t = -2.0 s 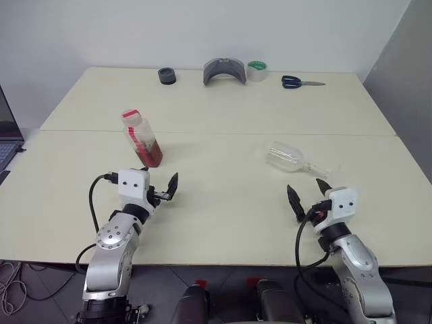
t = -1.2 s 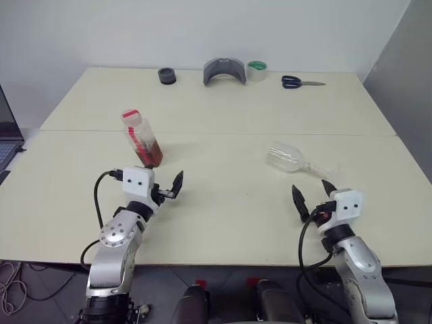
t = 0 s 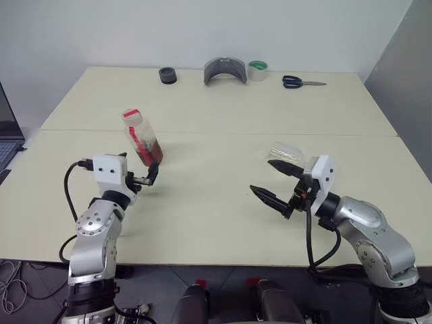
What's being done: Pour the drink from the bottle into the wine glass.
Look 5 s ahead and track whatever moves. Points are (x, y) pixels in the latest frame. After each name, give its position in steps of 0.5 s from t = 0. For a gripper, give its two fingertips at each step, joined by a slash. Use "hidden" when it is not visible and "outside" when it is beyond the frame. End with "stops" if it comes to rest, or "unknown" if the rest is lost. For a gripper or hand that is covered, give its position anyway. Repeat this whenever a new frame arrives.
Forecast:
clear bottle with red drink: (143, 140) (143, 140) (143, 140) (143, 140) (144, 140) (145, 140) (152, 144) (190, 152) (239, 165) (252, 173) (252, 174)
bottle cap with red stripe: (132, 117) (132, 117) (132, 117) (132, 117) (133, 117) (136, 117) (143, 121) (185, 130) (239, 143) (255, 152) (255, 154)
left gripper: (126, 153)/(157, 161) (126, 137)/(156, 143) (127, 125)/(158, 129) (128, 123)/(156, 126) (130, 121)/(154, 124) (133, 121)/(154, 124) (141, 125)/(162, 129) (185, 132)/(204, 140) (246, 148)/(256, 161) (265, 161)/(268, 176) (265, 163)/(268, 177)
right gripper: (250, 186)/(267, 161) (238, 180)/(255, 153) (230, 175)/(247, 146) (231, 175)/(247, 146) (232, 174)/(248, 146) (232, 174)/(248, 146) (233, 173)/(250, 145) (245, 172)/(264, 146) (255, 165)/(281, 141) (241, 157)/(268, 134) (241, 156)/(262, 138)

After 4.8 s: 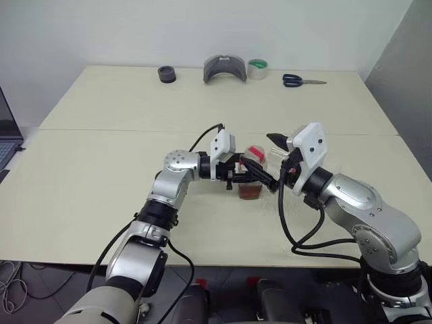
clear bottle with red drink: (252, 174) (252, 173) (253, 173) (254, 173) (255, 172) (256, 170) (257, 167) stops
bottle cap with red stripe: (255, 154) (256, 154) (257, 153) (258, 153) (259, 152) (260, 149) stops
left gripper: (265, 163)/(267, 178) (265, 163)/(268, 177) (267, 162)/(269, 177) (268, 162)/(271, 177) (269, 161)/(272, 176) (270, 158)/(273, 173) (271, 154)/(274, 169) (272, 151)/(275, 165) (272, 151)/(276, 165) (272, 152)/(275, 167) (271, 155)/(274, 169)
right gripper: (240, 157)/(266, 135) (243, 155)/(257, 143) (241, 154)/(260, 139) (240, 153)/(263, 136) (239, 151)/(266, 134) (241, 152)/(268, 133) (243, 152)/(270, 132) (245, 148)/(272, 131) (246, 144)/(266, 132) (246, 147)/(258, 135) (245, 153)/(260, 129)

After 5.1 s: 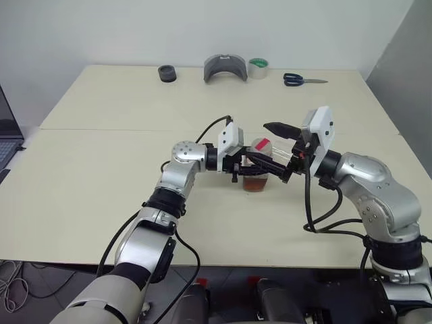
right gripper: (245, 153)/(263, 125) (245, 148)/(269, 124) (252, 151)/(277, 129) (250, 150)/(276, 128) (248, 150)/(274, 128) (249, 151)/(275, 129) (249, 151)/(275, 129) (250, 151)/(275, 128) (251, 151)/(277, 129) (253, 153)/(279, 131) (254, 154)/(279, 132)

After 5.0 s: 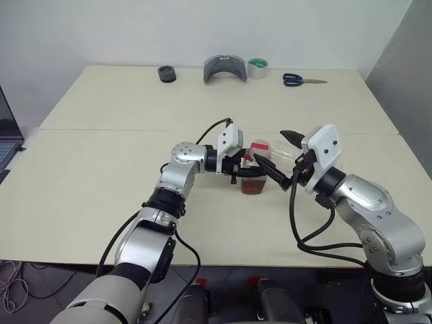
clear bottle with red drink: (255, 169) (255, 169) (255, 169) (255, 169) (255, 169) (255, 169) (255, 169) (255, 170) (256, 170) (255, 169) (242, 164)
bottle cap with red stripe: (261, 148) (261, 148) (261, 148) (261, 148) (261, 149) (261, 149) (261, 149) (261, 149) (262, 149) (310, 161) (349, 200)
left gripper: (269, 157)/(272, 171) (269, 157)/(272, 171) (269, 157)/(272, 171) (269, 157)/(272, 171) (269, 157)/(272, 172) (269, 157)/(272, 172) (269, 157)/(272, 173) (269, 158)/(272, 173) (269, 158)/(273, 173) (267, 157)/(272, 171) (251, 151)/(259, 164)
right gripper: (254, 154)/(279, 132) (254, 155)/(280, 132) (255, 155)/(281, 133) (256, 155)/(281, 133) (254, 155)/(278, 133) (251, 154)/(272, 134) (248, 152)/(261, 139) (250, 152)/(262, 139) (251, 152)/(263, 139) (298, 162)/(314, 153) (325, 195)/(356, 193)

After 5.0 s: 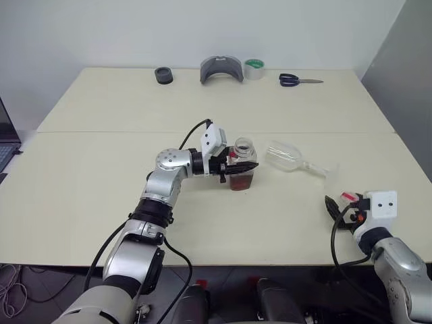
clear bottle with red drink: (242, 164) (236, 169) (221, 155) (165, 134) (143, 134) (131, 138) stops
bottle cap with red stripe: (349, 200) (355, 201) hidden hidden hidden (353, 200) (356, 201) (357, 202) hidden hidden (358, 202)
left gripper: (251, 151)/(259, 164) (242, 155)/(252, 169) (225, 138)/(238, 150) (157, 116)/(176, 121) (131, 118)/(152, 119) (116, 122)/(139, 122) (111, 134)/(144, 140) (118, 146)/(149, 152) (140, 155)/(168, 166) (204, 149)/(220, 172) (225, 154)/(236, 181)
right gripper: (325, 195)/(356, 193) (327, 196)/(358, 188) (308, 184)/(337, 171) (242, 169)/(262, 146) (215, 165)/(234, 141) (203, 167)/(223, 141) (200, 167)/(219, 140) (226, 172)/(246, 147) (269, 170)/(293, 147) (288, 177)/(309, 153) (298, 178)/(314, 159)

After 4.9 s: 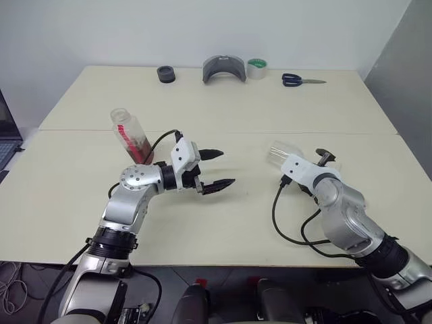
clear bottle with red drink: (133, 137) (133, 137) (128, 138) (128, 138) (125, 140) (125, 140) (128, 138) (127, 138) (127, 138) (129, 138) (132, 137)
clear wine glass: (298, 161) (298, 161) (279, 133) (259, 125) (262, 140) (242, 138) (225, 137) (228, 136) stops
left gripper: (224, 153)/(236, 180) (229, 159)/(238, 187) (214, 162)/(224, 188) (198, 161)/(210, 183) (195, 161)/(207, 183) (182, 157)/(198, 178) (171, 156)/(190, 176) (175, 151)/(196, 170) (177, 145)/(199, 165) (161, 154)/(186, 168) (129, 166)/(159, 171)
right gripper: (297, 180)/(316, 157) (303, 171)/(308, 164) (281, 147)/(287, 143) (259, 140)/(264, 137) (256, 152)/(262, 150) (236, 150)/(242, 148) (221, 149)/(227, 147) (214, 151)/(234, 145) (220, 167)/(240, 155) (225, 188)/(242, 166) (225, 203)/(239, 173)

